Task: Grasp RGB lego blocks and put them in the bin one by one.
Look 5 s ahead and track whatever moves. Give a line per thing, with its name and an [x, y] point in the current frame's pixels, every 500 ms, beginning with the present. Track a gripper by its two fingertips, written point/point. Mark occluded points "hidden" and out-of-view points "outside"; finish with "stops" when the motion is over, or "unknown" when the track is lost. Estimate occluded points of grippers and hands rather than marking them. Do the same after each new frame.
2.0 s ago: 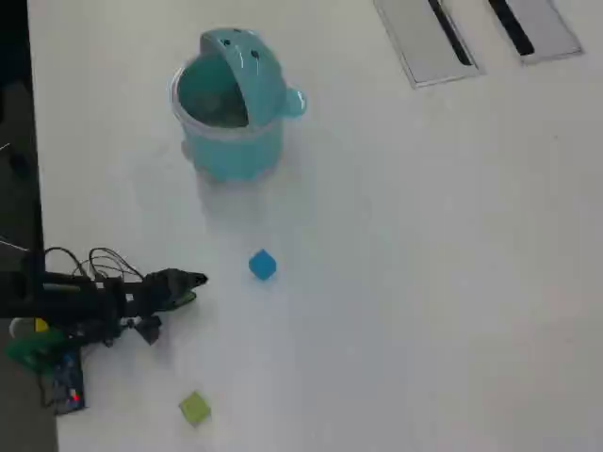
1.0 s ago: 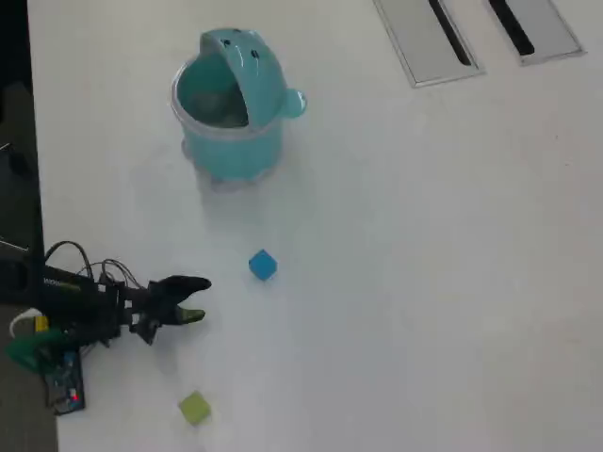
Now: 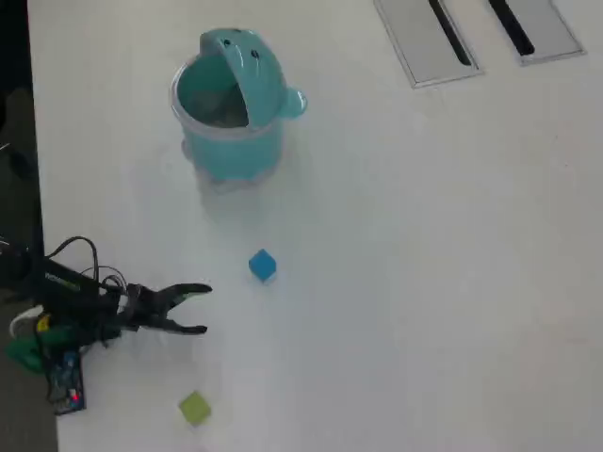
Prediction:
red block: hidden hidden hidden hidden hidden hidden hidden [222, 422] [215, 386] [211, 325] [214, 256]
gripper: [210, 297]/[205, 323] [210, 319]/[199, 343] [210, 358]/[194, 380] [209, 417]/[187, 438] outside outside outside [245, 447]/outside [230, 384]/[219, 399] [225, 324]/[218, 340] [230, 260]/[231, 275]

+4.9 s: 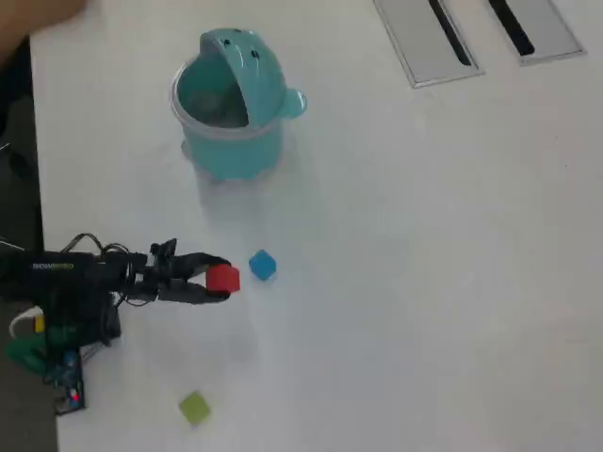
red block: [222, 279] [178, 166] [176, 112] [186, 71] [221, 100] hidden hidden hidden hidden hidden hidden
gripper: [231, 273]/[231, 289] [175, 160]/[187, 168] [167, 104]/[179, 105] [176, 64]/[188, 64] [197, 77]/[213, 81] [188, 71]/[209, 81] [177, 97]/[198, 112] [169, 154]/[188, 169] [172, 193]/[189, 207] [182, 202]/[197, 217] [223, 252]/[228, 271]

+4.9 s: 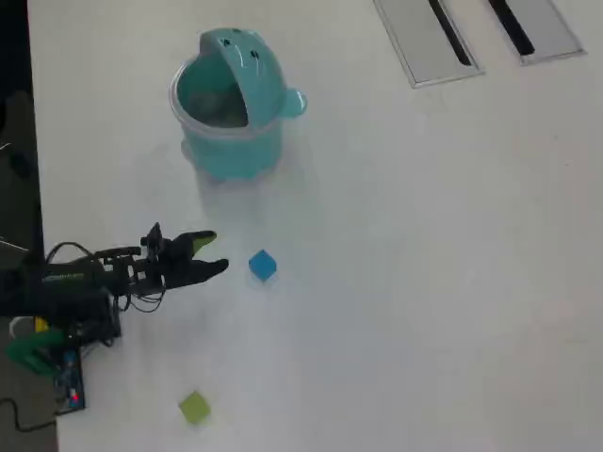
green block: [195, 408] [195, 408] [195, 408] [195, 408] [195, 408] [195, 408] [195, 408] [201, 405] [213, 379] [218, 322] [210, 253]
gripper: [218, 240]/[225, 259] [228, 306]/[228, 322] [226, 351]/[214, 374] [207, 375]/[189, 397] [197, 385]/[178, 405] [196, 386]/[177, 406] [203, 394]/[185, 414] [215, 407]/[204, 421] [235, 376]/[225, 392] [241, 304]/[237, 322] [230, 248]/[232, 264]

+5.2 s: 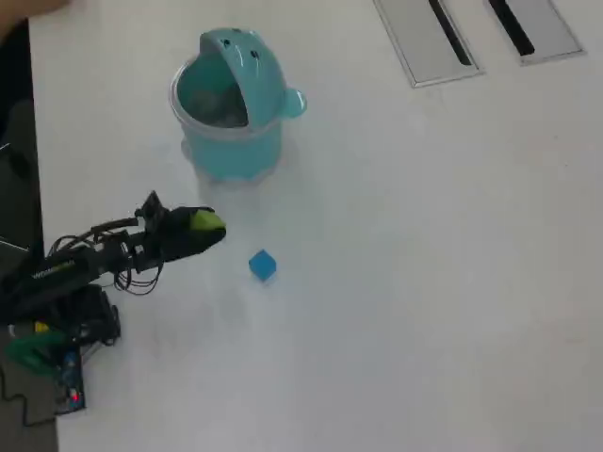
green block: [207, 225] [201, 177] [202, 119] hidden hidden hidden hidden hidden hidden hidden hidden
gripper: [216, 217]/[222, 229] [202, 166]/[212, 171] [197, 105]/[210, 109] [206, 83]/[222, 87] [217, 90]/[233, 98] [199, 133]/[216, 145] [196, 173]/[212, 187] [201, 207]/[215, 224] [222, 217]/[234, 233] [245, 244]/[256, 259] [250, 255]/[261, 270]

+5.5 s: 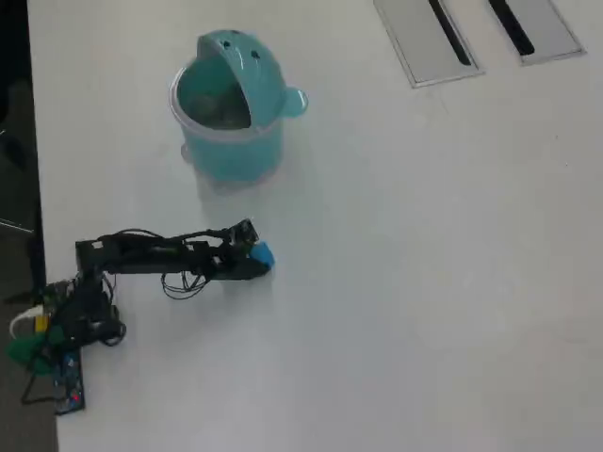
blue block: [261, 257] [216, 190] [171, 123] hidden hidden hidden hidden hidden hidden hidden hidden
gripper: [257, 251]/[264, 261] [218, 172]/[229, 183] [160, 115]/[175, 123] [189, 83]/[203, 90] [200, 83]/[217, 91] [204, 120]/[220, 130] [205, 147]/[220, 163] [212, 190]/[222, 211] [213, 220]/[221, 241] [203, 248]/[208, 266] [200, 255]/[204, 270]

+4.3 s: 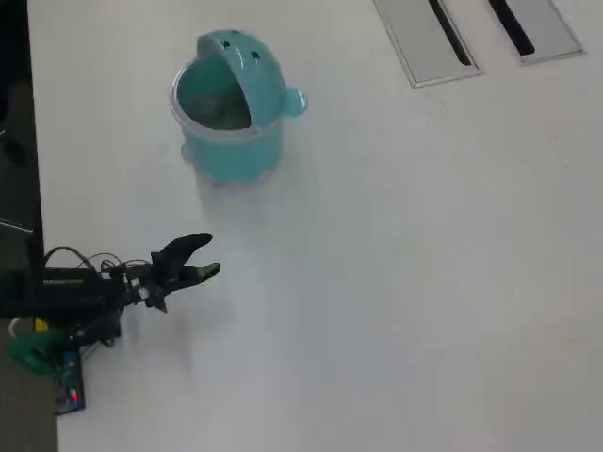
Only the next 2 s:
gripper: [210, 239]/[215, 258] [201, 254]/[205, 271] [204, 263]/[205, 276] [205, 274]/[198, 288] [202, 280]/[193, 294]

